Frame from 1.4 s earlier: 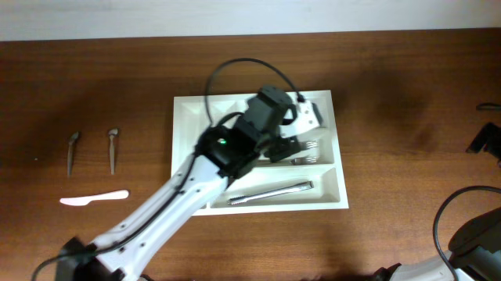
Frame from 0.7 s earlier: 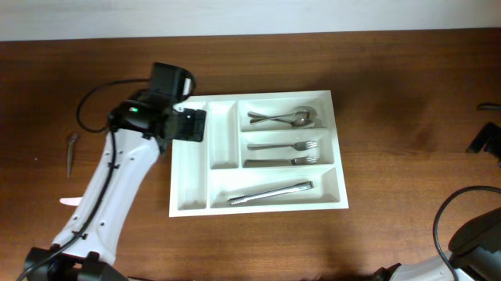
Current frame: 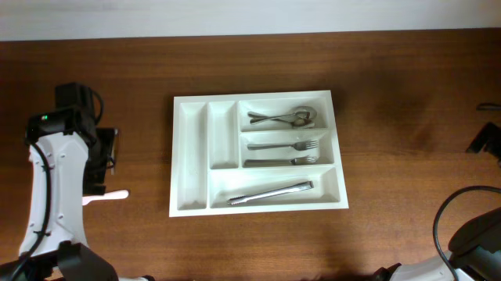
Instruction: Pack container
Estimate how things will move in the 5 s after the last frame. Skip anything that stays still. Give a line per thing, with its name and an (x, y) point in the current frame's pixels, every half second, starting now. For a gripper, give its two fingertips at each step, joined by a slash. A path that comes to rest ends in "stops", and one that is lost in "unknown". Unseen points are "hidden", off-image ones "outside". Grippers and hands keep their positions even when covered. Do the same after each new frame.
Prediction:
white plastic knife: (94, 197) (94, 197) (94, 197) (94, 197) (94, 197) (94, 197) (94, 197) (94, 197) (104, 190) (148, 158) (192, 126)
robot's left gripper: (95, 191)/(103, 152) (102, 222)/(100, 186) (103, 215)/(103, 180) (105, 221)/(106, 187) (100, 216)/(103, 182) (104, 212)/(106, 178) (105, 215)/(107, 180) (106, 201)/(107, 194) (106, 198)/(106, 195) (108, 155)/(111, 152) (190, 96)/(194, 95)

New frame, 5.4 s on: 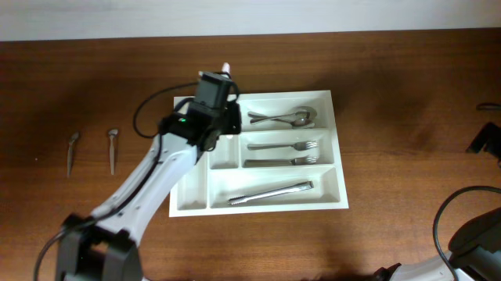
white plastic knife: (228, 101) (226, 113) (225, 126) (226, 138) stops
robot's left gripper: (225, 113)/(230, 113) (223, 126)/(227, 126) (219, 131)/(224, 131) (209, 130)/(235, 130) (157, 106)/(197, 103) (119, 119)/(160, 114) (88, 132)/(128, 125) (104, 144)/(141, 139) (96, 149)/(132, 140) (99, 153)/(134, 145) (98, 151)/(133, 145)

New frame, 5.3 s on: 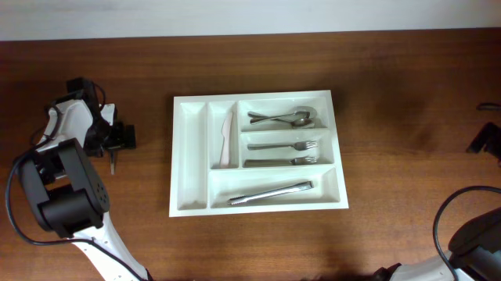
small metal spoon: (113, 150) (113, 150) (115, 150) (139, 145) (163, 139) (187, 134) (198, 151) stops
robot's left gripper: (99, 152)/(134, 147) (104, 149)/(129, 145) (115, 148)/(118, 147) (114, 145)/(114, 145) (146, 124)/(146, 124) (190, 133)/(190, 133) (186, 130)/(198, 129) (107, 116)/(146, 116) (44, 139)/(84, 129) (40, 151)/(79, 143) (47, 155)/(85, 150)

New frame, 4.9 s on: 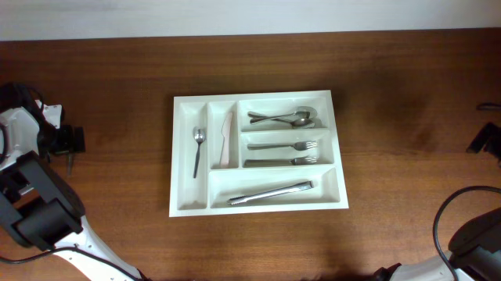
small metal spoon: (71, 152) (71, 152) (71, 152) (71, 152) (71, 152) (71, 152) (71, 152) (71, 152) (72, 152) (74, 152) (84, 142)
robot's left gripper: (46, 155)/(84, 149) (48, 152)/(86, 147) (51, 151)/(88, 145) (49, 151)/(86, 145) (54, 157)/(91, 151) (55, 157)/(91, 151) (57, 157)/(93, 151) (62, 157)/(95, 150) (68, 153)/(87, 149) (73, 150)/(80, 149) (76, 149)/(76, 149)

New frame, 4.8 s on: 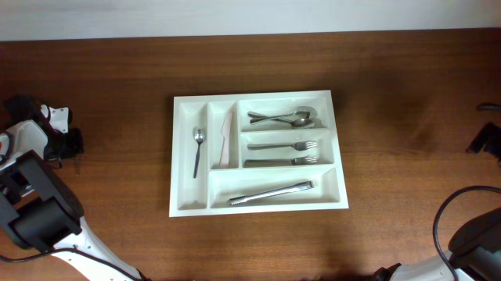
small metal spoon: (77, 151) (94, 129) (112, 106) (186, 123) (191, 141) (193, 152) (193, 159) stops
robot's left gripper: (76, 149)/(76, 149) (78, 147)/(78, 147) (120, 103)/(120, 103) (190, 122)/(190, 122) (192, 139)/(192, 139) (190, 146)/(196, 145) (174, 122)/(210, 122) (109, 85)/(157, 86) (85, 158)/(140, 156) (93, 239)/(148, 235) (110, 255)/(156, 243)

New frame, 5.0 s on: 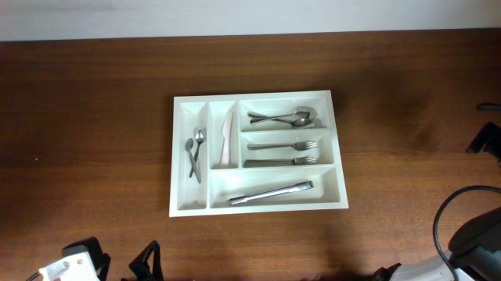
robot's left gripper: (110, 255)/(156, 243) (107, 211)/(162, 220) (137, 177)/(185, 196) (141, 168)/(187, 183) (129, 178)/(172, 179) stops
robot's right gripper: (469, 151)/outside (469, 151)/outside (469, 151)/outside (469, 151)/outside (469, 151)/outside (469, 151)/outside (469, 151)/outside (469, 151)/outside (479, 131)/outside (423, 89)/(475, 94) (395, 147)/(454, 142)

